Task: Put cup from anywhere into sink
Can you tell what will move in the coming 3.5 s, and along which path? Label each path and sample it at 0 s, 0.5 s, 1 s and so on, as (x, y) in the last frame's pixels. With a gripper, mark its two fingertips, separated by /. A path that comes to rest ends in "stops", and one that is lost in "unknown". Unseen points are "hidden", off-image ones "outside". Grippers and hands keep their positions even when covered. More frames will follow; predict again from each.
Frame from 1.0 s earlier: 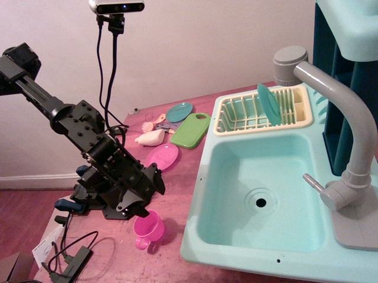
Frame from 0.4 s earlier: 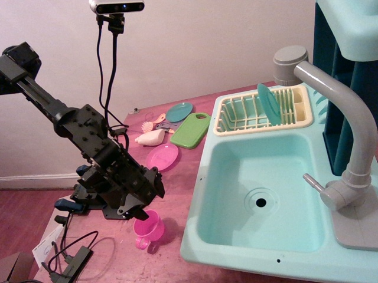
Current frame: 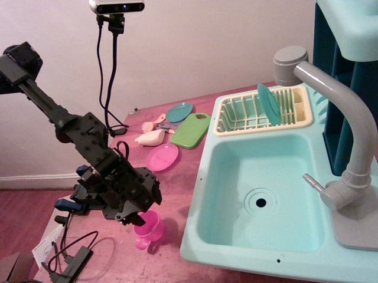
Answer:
pink cup: (149, 229) (147, 231) (145, 233) (145, 234) (151, 216) (173, 194) (221, 213) (222, 219)
black robot gripper: (144, 225)/(159, 204) (144, 235)/(160, 216) (146, 235)/(160, 223) (153, 229)/(161, 223) (159, 209)/(169, 204) (182, 186)/(193, 180) (235, 203)/(242, 196) (236, 209)/(242, 203)

